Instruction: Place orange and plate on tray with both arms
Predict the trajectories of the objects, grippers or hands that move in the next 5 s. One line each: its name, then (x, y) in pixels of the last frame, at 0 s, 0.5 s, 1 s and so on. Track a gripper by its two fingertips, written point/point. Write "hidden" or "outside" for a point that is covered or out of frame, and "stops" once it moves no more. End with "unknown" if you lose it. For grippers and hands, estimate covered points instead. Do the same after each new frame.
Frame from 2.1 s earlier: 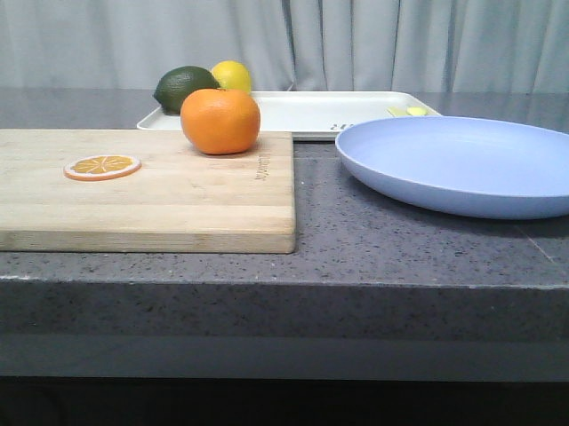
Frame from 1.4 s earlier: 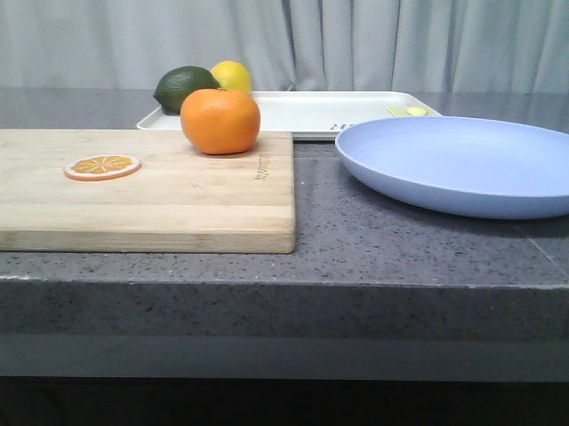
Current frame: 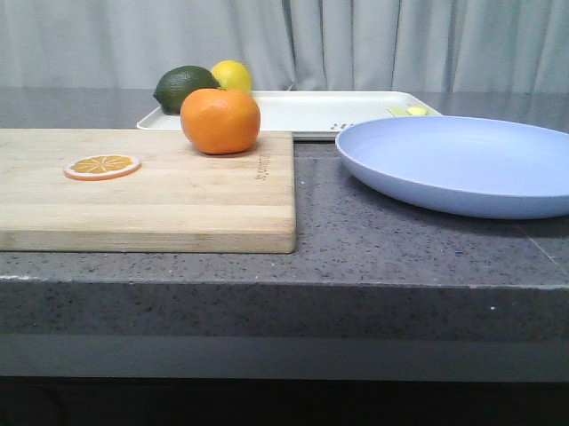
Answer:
whole orange: (220, 121) (220, 121) (220, 121) (220, 121) (220, 121) (222, 118) (232, 98) (325, 53) (431, 69) (451, 106) (470, 143)
left black gripper: outside outside outside (102, 48)/(204, 55) (178, 91)/(264, 102) (187, 123)/(267, 137) (198, 103)/(276, 117) (290, 58)/(377, 70) (387, 66)/(487, 82) (400, 87)/(503, 107) (413, 107)/(520, 131)

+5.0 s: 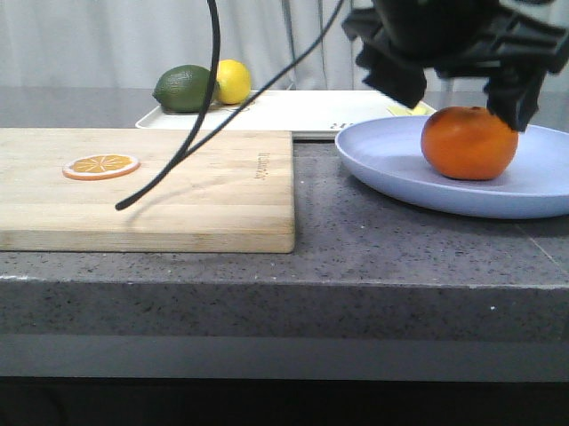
whole orange: (470, 143) (470, 143) (470, 143) (470, 143) (470, 143) (470, 143) (470, 143) (469, 144) (467, 146) (455, 141) (402, 111)
light blue plate: (469, 166) (469, 166) (469, 166) (469, 166) (469, 166) (469, 166) (469, 166) (468, 167) (466, 168) (453, 162) (399, 129)

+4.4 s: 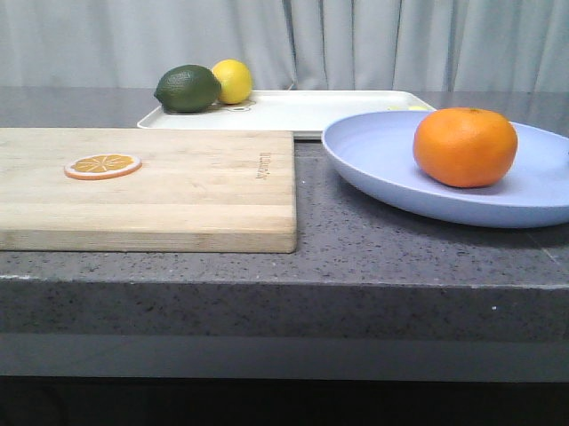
whole orange: (465, 147) (413, 117) (360, 87) (318, 67) (314, 85) (308, 96) stops
light blue plate: (464, 169) (410, 136) (356, 103) (312, 80) (310, 96) (307, 105) stops
right black gripper: outside outside outside (391, 80)/(399, 91) (387, 92)/(396, 101) (376, 90)/(403, 109) (392, 27)/(431, 49) outside outside outside outside

